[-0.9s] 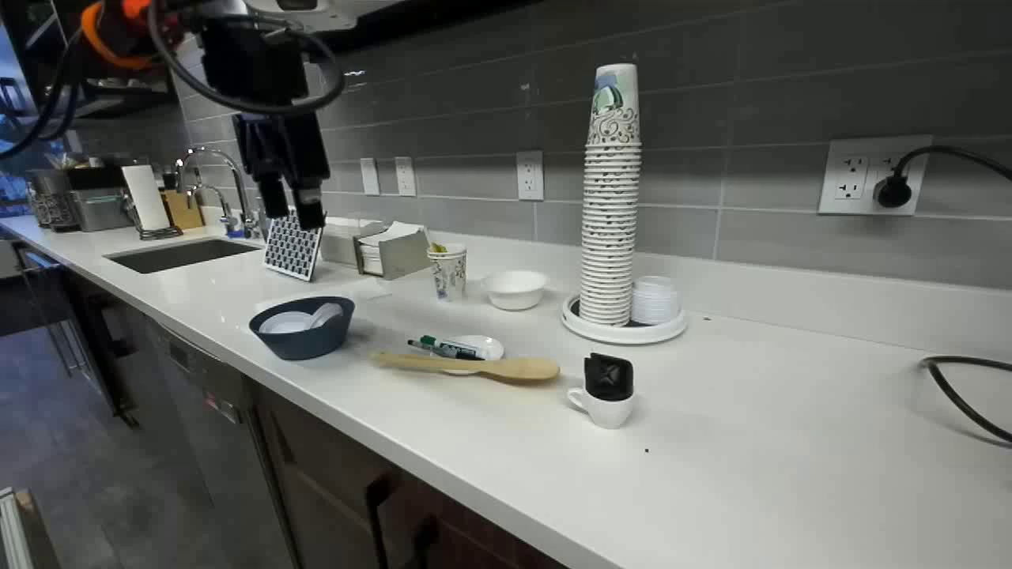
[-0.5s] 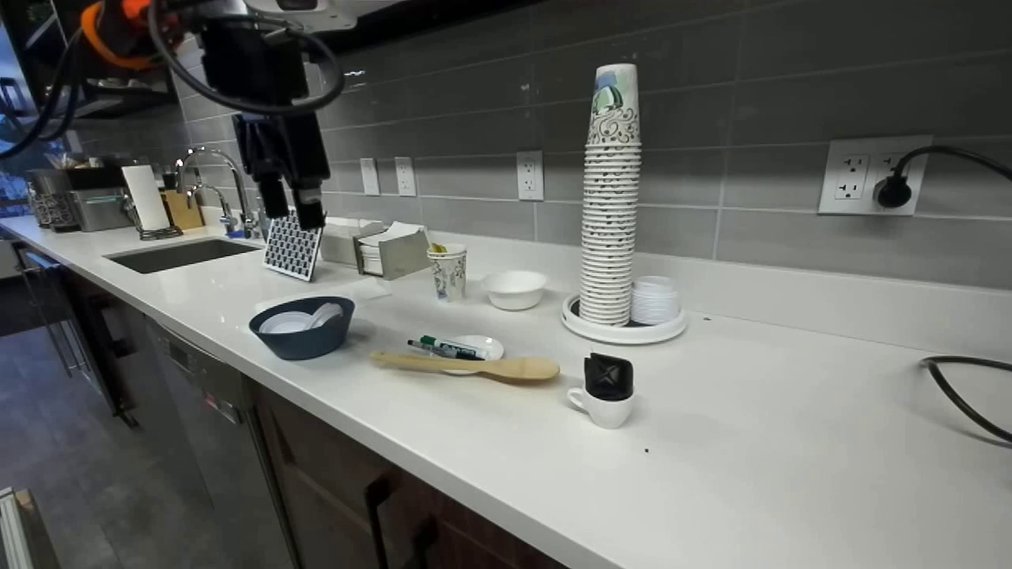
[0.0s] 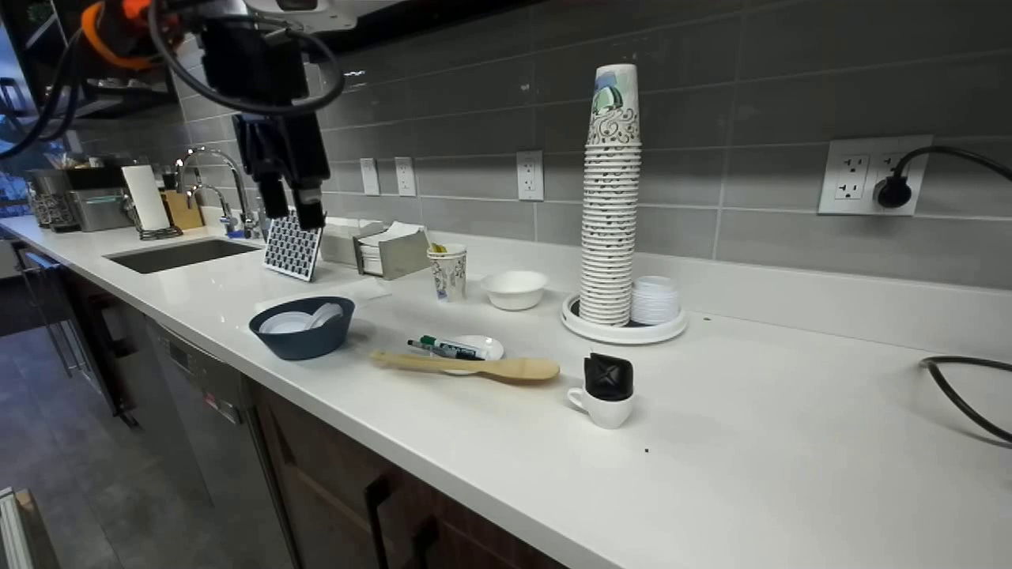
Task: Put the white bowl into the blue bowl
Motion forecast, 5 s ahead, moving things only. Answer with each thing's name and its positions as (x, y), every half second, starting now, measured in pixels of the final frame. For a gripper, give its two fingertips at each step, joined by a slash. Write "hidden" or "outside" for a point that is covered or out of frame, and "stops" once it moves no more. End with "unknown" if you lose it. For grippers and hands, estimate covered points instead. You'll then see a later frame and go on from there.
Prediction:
white bowl: (516, 289) (516, 289) (516, 289) (516, 289) (516, 289) (516, 289) (515, 289) (513, 288) (503, 282) (477, 280) (422, 264)
gripper: (312, 227)/(281, 218) (387, 229)/(365, 212) (452, 253)/(432, 239) (463, 257)/(442, 243) (455, 280)/(441, 259) (491, 296)/(484, 273) (504, 306)/(502, 291) (514, 301)/(514, 299) (509, 294)/(509, 293) (490, 302)/(489, 300) (428, 255)/(426, 253)

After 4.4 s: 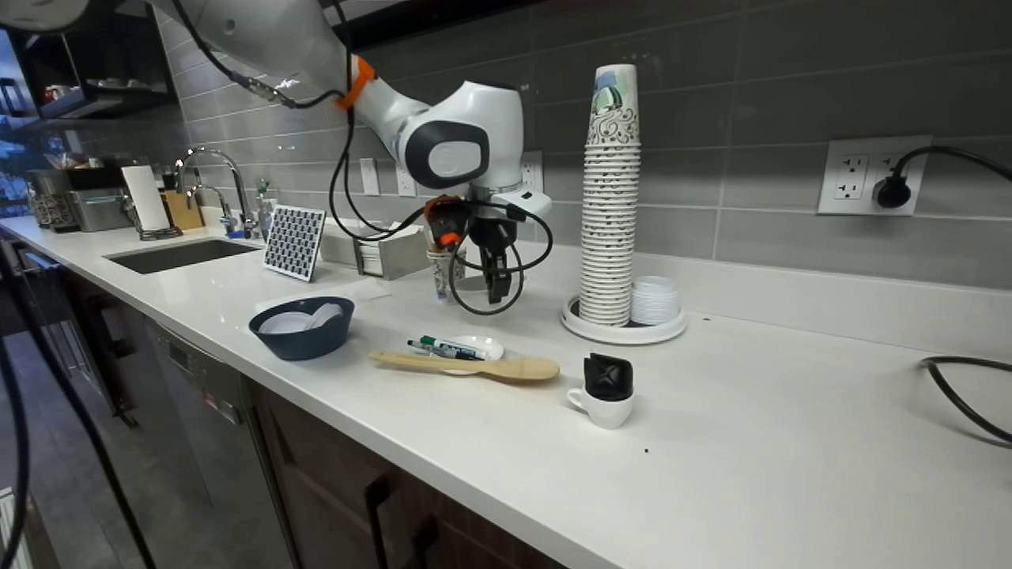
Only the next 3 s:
white bowl: (489, 283) (433, 267) (377, 251) (323, 243) (291, 252) (286, 264) (278, 275)
gripper: (496, 306)/(495, 304) (447, 266)/(446, 264) (407, 242)/(405, 240) (347, 253)/(345, 252) (325, 263)/(323, 261) (317, 278)/(315, 276) (309, 290)/(307, 288)

